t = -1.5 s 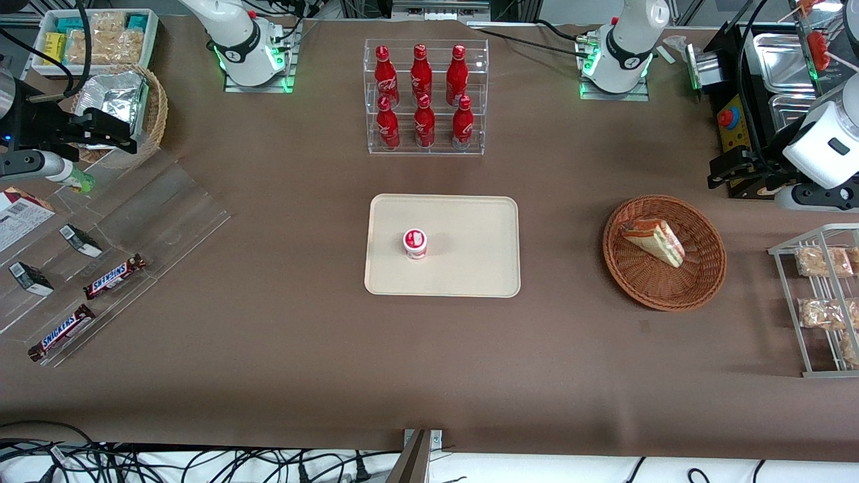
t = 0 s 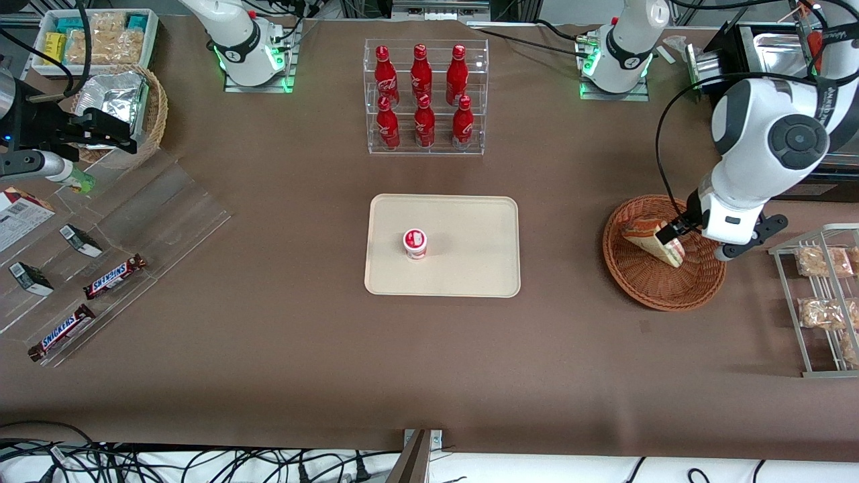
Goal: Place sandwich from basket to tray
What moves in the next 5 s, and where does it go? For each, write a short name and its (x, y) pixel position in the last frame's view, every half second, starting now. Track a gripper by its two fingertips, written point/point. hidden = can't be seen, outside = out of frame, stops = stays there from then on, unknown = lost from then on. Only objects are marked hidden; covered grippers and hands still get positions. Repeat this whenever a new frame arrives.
wrapped triangular sandwich: (655, 240) (655, 240) (655, 240) (655, 240) (655, 240) (657, 243) (663, 246) (667, 242) (619, 237) (533, 240) (492, 243)
gripper: (664, 239)/(698, 218) (656, 244)/(681, 219) (648, 245)/(670, 221) (651, 249)/(674, 226) (646, 252)/(666, 227) (646, 247)/(655, 236) (655, 245)/(661, 239) (670, 235)/(678, 230) (611, 224)/(620, 222) (520, 225)/(529, 225) (484, 231)/(492, 232)

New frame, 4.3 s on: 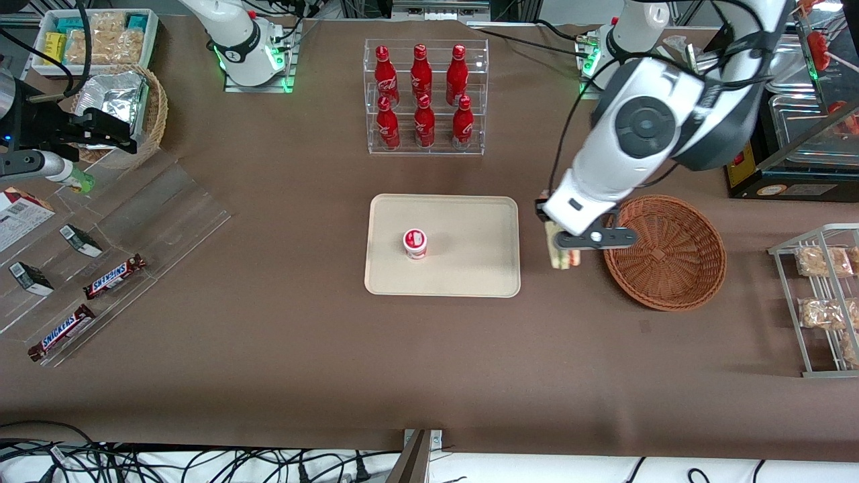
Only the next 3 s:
wrapped triangular sandwich: (561, 239) (498, 241) (485, 244) stops
gripper: (554, 222)/(563, 222) (492, 228)/(500, 229) (481, 235)/(488, 236) (479, 236)/(487, 237) (465, 238)/(496, 239) (515, 240)/(558, 231) (600, 220)/(647, 202)

